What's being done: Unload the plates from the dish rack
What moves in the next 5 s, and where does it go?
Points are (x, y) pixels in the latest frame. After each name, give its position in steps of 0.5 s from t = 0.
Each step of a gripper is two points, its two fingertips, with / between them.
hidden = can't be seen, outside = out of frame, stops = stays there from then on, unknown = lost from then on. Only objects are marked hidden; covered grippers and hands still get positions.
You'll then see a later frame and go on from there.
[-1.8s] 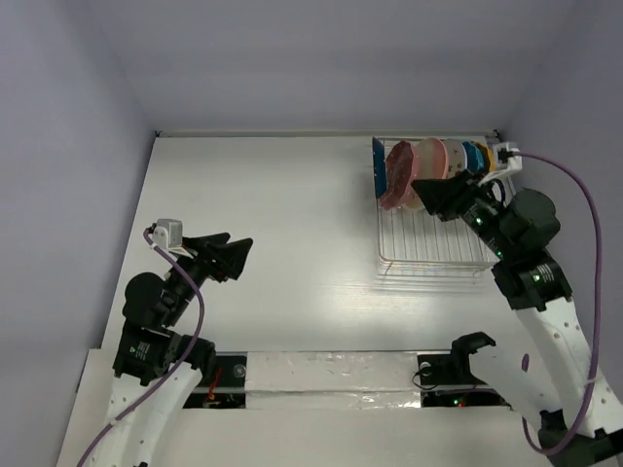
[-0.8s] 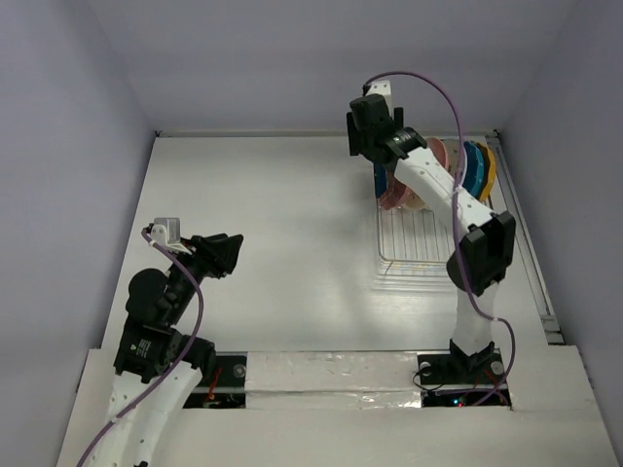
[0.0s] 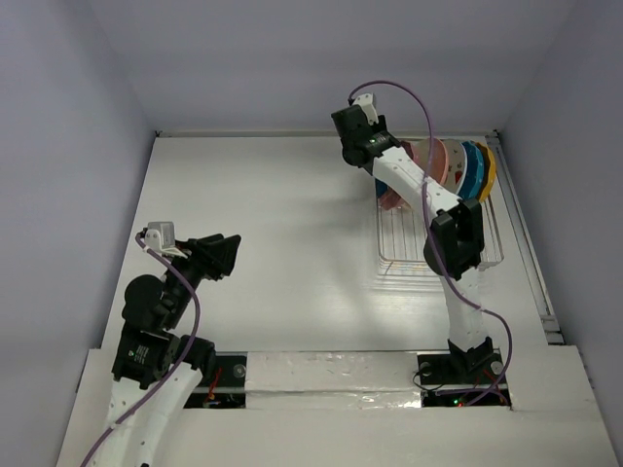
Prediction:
dark blue leaf-shaped plate: (379, 168) (379, 168) hidden hidden hidden (280, 182) (233, 214) (223, 225) (219, 231) stops
right gripper: (366, 167)/(389, 161) (370, 174)/(386, 166) (375, 177)/(382, 173) (375, 168)/(381, 166) (368, 162)/(373, 159) (297, 178)/(299, 173) (254, 205)/(255, 200) (264, 204)/(263, 195) (314, 189)/(317, 171) (393, 181)/(410, 165) (403, 186)/(414, 182)

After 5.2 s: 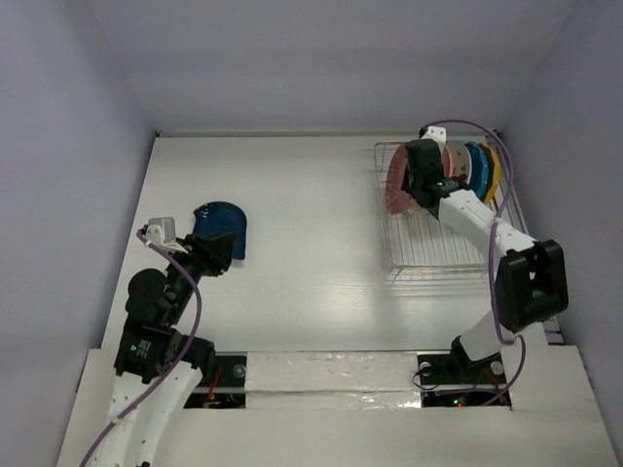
pink dotted plate: (402, 178) (399, 160) (338, 160) (304, 187) (303, 196) (306, 199) stops
right gripper: (405, 187)/(411, 184) (404, 172)/(407, 168) (351, 169)/(350, 165) (315, 194)/(313, 190) (315, 207)/(305, 200) (324, 216)/(308, 211) (375, 195)/(374, 196) (425, 173)/(441, 180) (431, 181)/(447, 191) (438, 181)/(441, 185) (428, 181)/(432, 185)

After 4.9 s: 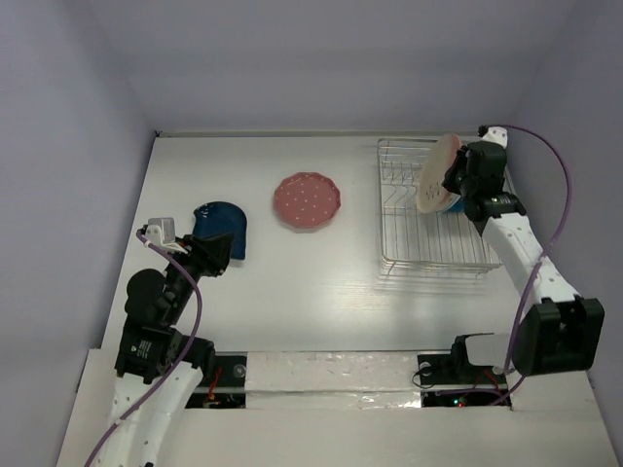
cream and pink plate: (439, 173) (359, 197) (299, 280) (297, 290) stops
white watermelon-pattern plate: (447, 177) (447, 177) (447, 177) (447, 177) (447, 177) (447, 177) (447, 177) (447, 176) (449, 174) (414, 176) (347, 211)
right gripper: (443, 183)/(447, 186) (370, 195)/(374, 199) (310, 269)/(313, 273) (313, 273)/(317, 277) (332, 246)/(339, 257) (376, 214)/(386, 227) (437, 190)/(448, 197) (445, 184)/(452, 189) (449, 182)/(453, 186) (422, 183)/(426, 187) (364, 212)/(368, 216)

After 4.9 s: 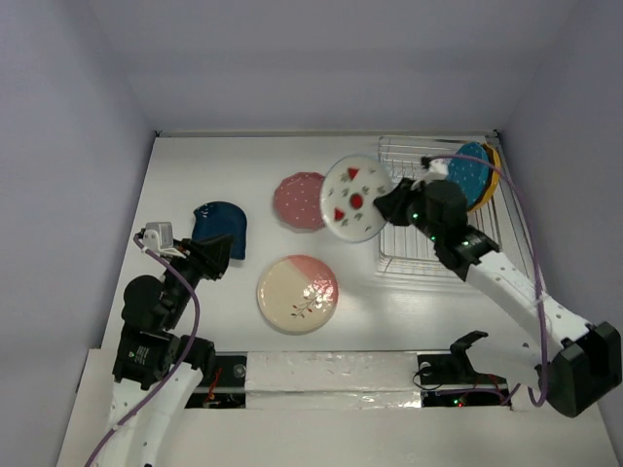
white watermelon-pattern plate: (356, 198) (313, 259) (297, 287) (297, 290) stops
right gripper: (374, 201)/(378, 205) (329, 253)/(332, 257) (311, 277)/(315, 281) (313, 280)/(320, 284) (320, 278)/(329, 284) (338, 259)/(344, 270) (403, 208)/(415, 217) (456, 169)/(472, 175) (458, 171)/(474, 176) (459, 174)/(470, 177) (462, 176)/(468, 177)

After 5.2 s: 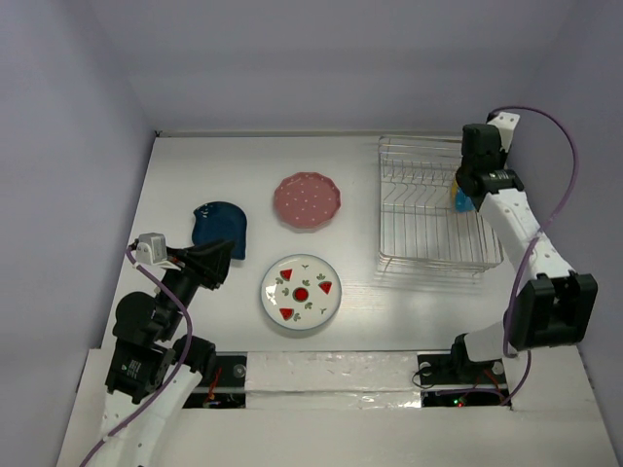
blue dotted plate: (470, 175) (446, 172) (376, 183) (317, 181) (299, 189) (305, 190) (306, 195) stops
right gripper: (464, 175)/(470, 177) (458, 185)/(461, 189) (399, 186)/(402, 190) (340, 180)/(343, 184) (320, 187)/(323, 191) (324, 189)/(328, 193) (324, 194)/(334, 200) (352, 191)/(362, 199) (462, 184)/(474, 195) (475, 183)/(490, 194) (479, 175)/(492, 184)

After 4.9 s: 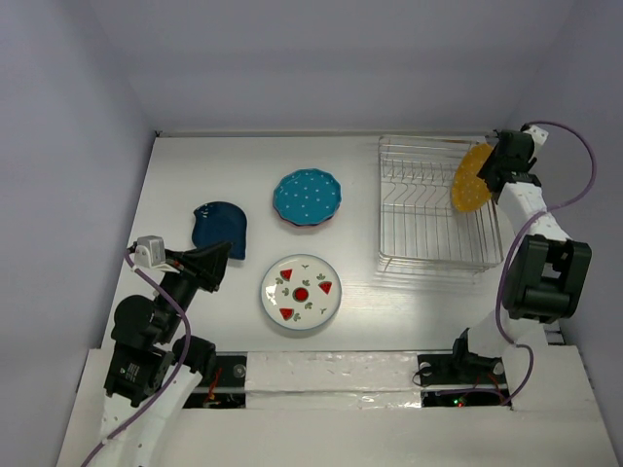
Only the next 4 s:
yellow dotted plate: (476, 178) (480, 180) (485, 176) (490, 138) (387, 146) (325, 176) (305, 188) stops
left gripper: (227, 241)/(232, 243) (227, 241)/(232, 243) (227, 241)/(232, 243) (227, 241)/(232, 243) (227, 240)/(231, 242) (226, 236)/(229, 238) (222, 235)/(230, 236) (208, 236)/(236, 234) (198, 233)/(232, 232)
right gripper: (478, 175)/(493, 185) (484, 176)/(491, 180) (482, 171)/(488, 174) (492, 148)/(496, 152) (406, 147)/(409, 152) (346, 173)/(349, 177) (323, 184)/(329, 189) (319, 185)/(333, 192) (332, 181)/(335, 192)

